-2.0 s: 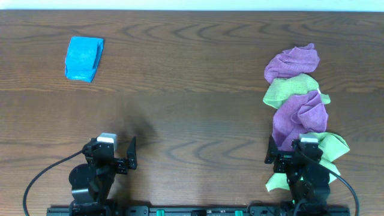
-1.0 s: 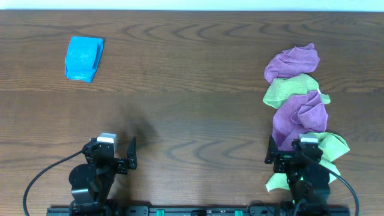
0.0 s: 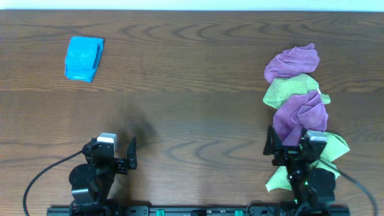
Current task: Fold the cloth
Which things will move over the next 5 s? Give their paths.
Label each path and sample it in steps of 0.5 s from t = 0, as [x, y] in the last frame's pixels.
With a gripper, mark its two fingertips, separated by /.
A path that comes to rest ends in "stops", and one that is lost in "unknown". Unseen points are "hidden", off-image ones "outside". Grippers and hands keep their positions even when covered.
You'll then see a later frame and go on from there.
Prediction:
purple cloth with white tag: [292, 62] [292, 62] [292, 62] [292, 62] [266, 54] [234, 44] [202, 34] [195, 106] [200, 115] stops
robot's right gripper: [269, 126]/[297, 128] [267, 117]/[286, 117] [258, 66]/[284, 71] [273, 46]/[302, 51] [286, 51]/[312, 57] [283, 54]/[283, 54] [221, 15]/[221, 15] [239, 51]/[281, 41] [206, 95]/[231, 84] [174, 136]/[189, 123] [175, 149]/[184, 137]

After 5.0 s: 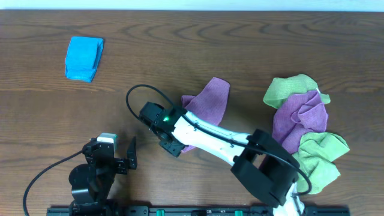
robot's right gripper: [175, 149]/[184, 137] [182, 142]/[182, 142] [189, 116]/[189, 116] [256, 90]/[266, 89] [185, 117]/[199, 108] [171, 138]/[181, 129] [178, 134]/[181, 131] [184, 131]/[184, 131] [191, 112]/[192, 111] [203, 114]/[203, 114] [234, 133]/[256, 126]

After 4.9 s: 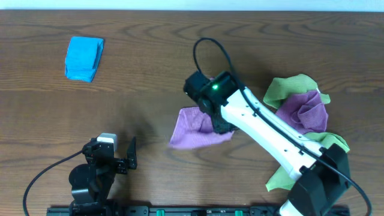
purple cloth with white tag: [204, 119] [204, 123] [204, 125] [204, 125] [198, 122] [169, 101] [168, 101] [168, 101] [168, 101] [185, 103] [203, 105]
robot's right gripper: [232, 126]/[247, 121] [217, 118]/[236, 113] [196, 126]/[206, 121] [194, 134]/[197, 132] [180, 106]/[180, 106] [152, 87]/[176, 73] [174, 112]/[189, 101] [183, 109]/[193, 101] [183, 110]/[188, 106] [215, 109]/[215, 109] [237, 114]/[265, 114]

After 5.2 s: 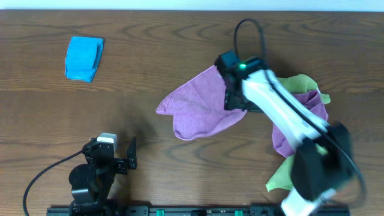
robot's left gripper: [105, 135]/[134, 138] [106, 135]/[135, 138] [148, 144]/[157, 144] [140, 132]/[153, 125] [138, 96]/[166, 95] [144, 101]/[168, 106] [153, 101]/[172, 105] [163, 107]/[164, 107] [171, 106]/[172, 107] [167, 103]/[167, 103] [166, 103]/[166, 103]
robot's right gripper: [239, 105]/[269, 107] [266, 132]/[306, 134] [282, 185]/[318, 180] [277, 177]/[312, 168] [281, 172]/[318, 165] [284, 169]/[323, 163] [285, 169]/[324, 163] [286, 169]/[324, 163] [292, 167]/[317, 163] [247, 110]/[247, 110] [233, 105]/[233, 105]

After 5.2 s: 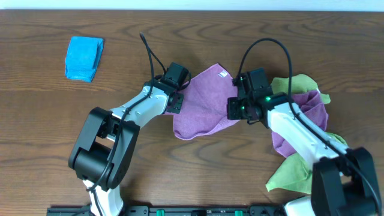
purple cloth with white tag: [205, 104] [206, 109] [207, 113] [208, 117] [208, 117] [208, 117] [208, 117] [203, 110] [197, 104] [192, 100] [190, 104]
robot's left gripper: [166, 103]/[167, 103] [163, 101]/[163, 101] [146, 94]/[146, 94] [145, 81]/[146, 81] [174, 92]/[174, 92] [189, 104]/[190, 104] [189, 105]/[189, 105] [186, 93]/[186, 93] [174, 82]/[175, 82] stops
robot's right gripper: [231, 110]/[231, 110] [230, 121]/[230, 121] [233, 139]/[233, 139] [231, 131]/[232, 131] [235, 117]/[245, 115] [241, 116]/[248, 115] [234, 118]/[241, 116] [230, 120]/[237, 118] [222, 106]/[232, 102] [218, 109]/[224, 106] [216, 122]/[216, 122]

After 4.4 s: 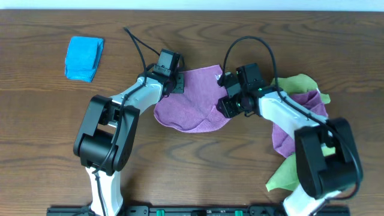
purple cloth with white tag: [193, 100] [191, 104] [187, 110] [188, 112] [188, 112] [188, 112] [188, 112] [188, 111] [187, 110] stops
robot's left gripper: [174, 83]/[175, 83] [174, 84]/[174, 84] [174, 84]/[174, 84] [169, 92]/[169, 92] [157, 81]/[157, 81] [156, 113]/[157, 113] [158, 130]/[158, 130] [157, 134]/[158, 134] [152, 142]/[153, 142] [156, 128]/[157, 128] [161, 119]/[161, 118]
robot's right gripper: [218, 109]/[226, 105] [217, 120]/[217, 120] [210, 139]/[218, 134] [210, 116]/[210, 116] [213, 100]/[213, 100] [213, 97]/[213, 97] [212, 95]/[212, 95] [211, 99]/[211, 99] [210, 94]/[210, 94] [214, 89]/[214, 89] [215, 90]/[215, 90]

